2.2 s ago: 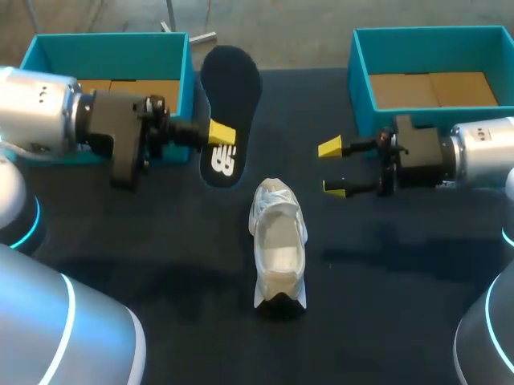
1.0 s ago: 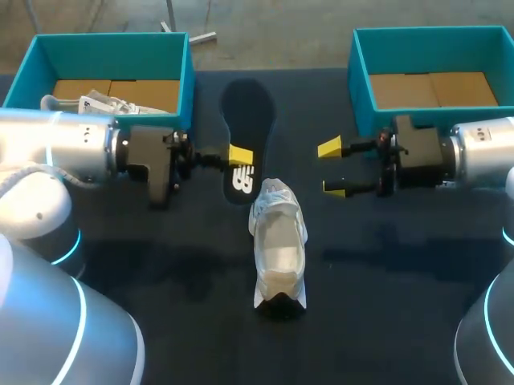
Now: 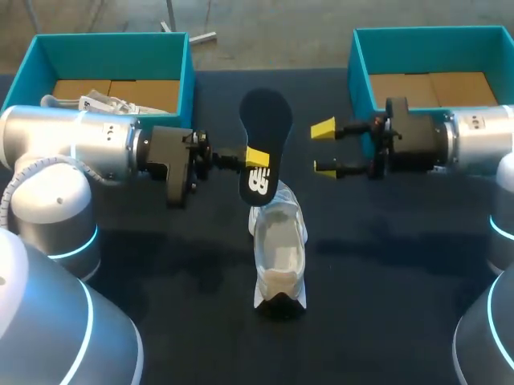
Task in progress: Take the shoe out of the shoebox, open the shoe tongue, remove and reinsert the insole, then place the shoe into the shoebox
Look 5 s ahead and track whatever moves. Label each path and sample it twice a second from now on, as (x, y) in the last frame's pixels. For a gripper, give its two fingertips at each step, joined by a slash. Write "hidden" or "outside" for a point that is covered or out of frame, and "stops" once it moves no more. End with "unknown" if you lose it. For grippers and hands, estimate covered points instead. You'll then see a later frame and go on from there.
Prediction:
black insole with white logo: (263, 146) (266, 148) (270, 148) (271, 150) (271, 152) (271, 153) (270, 153) (273, 157) (276, 163) stops
robot's left gripper: (268, 161)/(268, 163) (271, 163)/(271, 164) (278, 165)/(277, 166) (278, 167)/(278, 167) (280, 167)/(279, 168) (280, 169)/(279, 170) (280, 171)/(279, 172) (279, 167)/(276, 177) (252, 149)/(241, 177) (237, 125)/(213, 154) (242, 93)/(213, 127)
robot's right gripper: (310, 134)/(313, 164) (286, 123)/(290, 154) (278, 122)/(283, 152) (279, 130)/(282, 146) (279, 134)/(280, 146) (278, 135)/(279, 146) (277, 139)/(277, 141) (278, 141)/(278, 143) (282, 153)/(282, 154) stops

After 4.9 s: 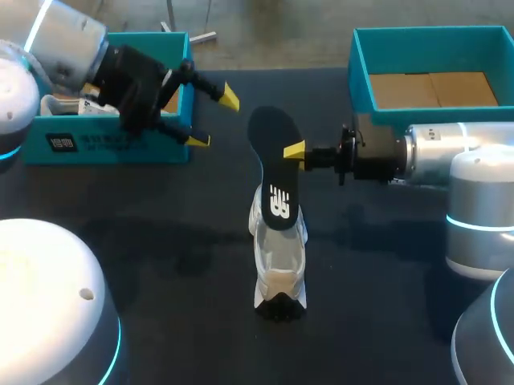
robot's left gripper: (238, 103)/(210, 136) (275, 74)/(235, 103) (306, 73)/(258, 88) (315, 87)/(265, 88) (319, 90)/(268, 86) (303, 76)/(251, 84) (268, 88)/(220, 108) (254, 87)/(219, 122) (239, 91)/(220, 131) (228, 106)/(220, 146) (235, 115)/(238, 155)

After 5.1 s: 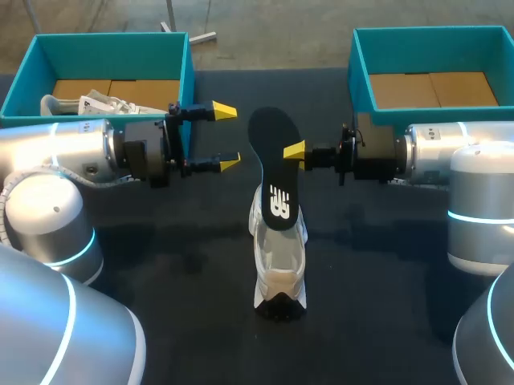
black insole with white logo: (277, 166) (277, 166) (277, 166) (277, 166) (277, 166) (277, 166) (277, 168) (278, 168) (275, 173) (262, 186) (250, 198)
robot's left gripper: (236, 115)/(239, 155) (246, 116)/(248, 155) (266, 132)/(265, 151) (273, 136)/(271, 155) (276, 139)/(274, 152) (274, 141)/(273, 151) (275, 144)/(274, 149) (276, 145)/(276, 148) (277, 149)/(277, 151) (262, 170)/(262, 172) (253, 172)/(252, 175)
robot's right gripper: (284, 155)/(284, 156) (284, 155)/(284, 156) (284, 155)/(284, 156) (284, 155)/(284, 156) (284, 155)/(284, 156) (284, 155)/(284, 156) (284, 155)/(284, 156) (284, 155)/(284, 156) (288, 149)/(288, 161) (316, 155)/(322, 178) (322, 154)/(329, 177)

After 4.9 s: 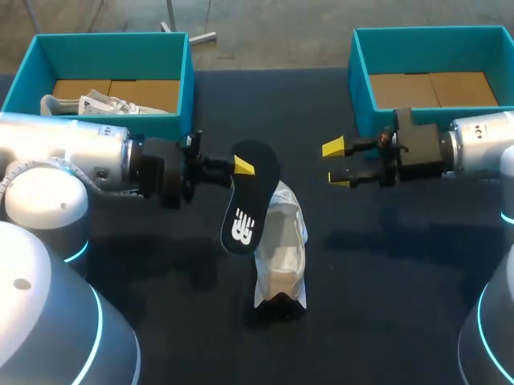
black insole with white logo: (251, 197) (250, 206) (245, 217) (252, 235) (256, 253) (258, 261) (263, 276) (260, 280) (253, 286) (255, 285) (254, 274)
robot's left gripper: (253, 172)/(252, 175) (256, 182)/(255, 185) (254, 192)/(253, 195) (264, 217)/(263, 221) (268, 236)/(267, 240) (273, 247)/(272, 250) (276, 262)/(275, 265) (273, 263)/(272, 267) (264, 272)/(264, 275) (266, 269)/(266, 273) (264, 263)/(264, 266)
robot's right gripper: (323, 153)/(329, 177) (334, 167)/(345, 175) (350, 189)/(364, 184) (343, 228)/(358, 209) (349, 247)/(363, 216) (349, 261)/(364, 226) (336, 285)/(342, 245) (326, 285)/(331, 245) (317, 285)/(320, 244) stops

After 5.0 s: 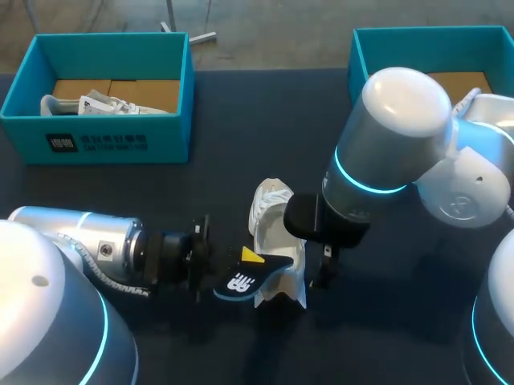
black insole with white logo: (254, 274) (263, 272) (269, 270) (275, 267) (279, 266) (276, 267) (272, 269) (268, 271) (268, 271) (269, 268) (270, 264)
robot's left gripper: (264, 263)/(264, 266) (274, 262)/(274, 265) (286, 259)/(286, 262) (289, 257)/(289, 260) (286, 255)/(285, 259) (285, 259)/(284, 262) (276, 262)/(276, 265) (275, 262)/(275, 265) (276, 262)/(276, 266) (275, 261)/(274, 265) (277, 258)/(276, 261)

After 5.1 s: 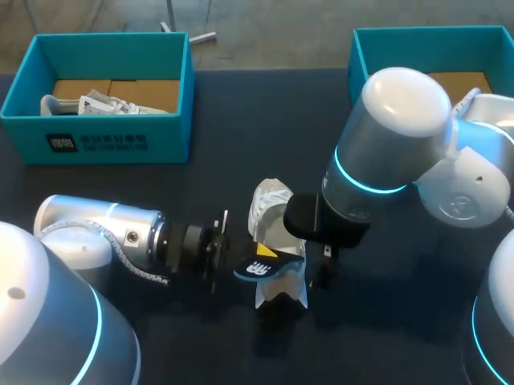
black insole with white logo: (271, 263) (271, 263) (274, 261) (279, 259) (284, 257) (285, 260) (287, 260) (285, 266) (285, 267) (287, 263) (288, 260)
robot's left gripper: (277, 258)/(276, 261) (276, 257)/(275, 260) (277, 257)/(276, 260) (276, 255)/(276, 258) (281, 254)/(280, 257) (281, 255)/(281, 258) (281, 256)/(281, 259) (279, 250)/(278, 260) (278, 251)/(277, 261) (288, 251)/(286, 262) (292, 254)/(291, 258)

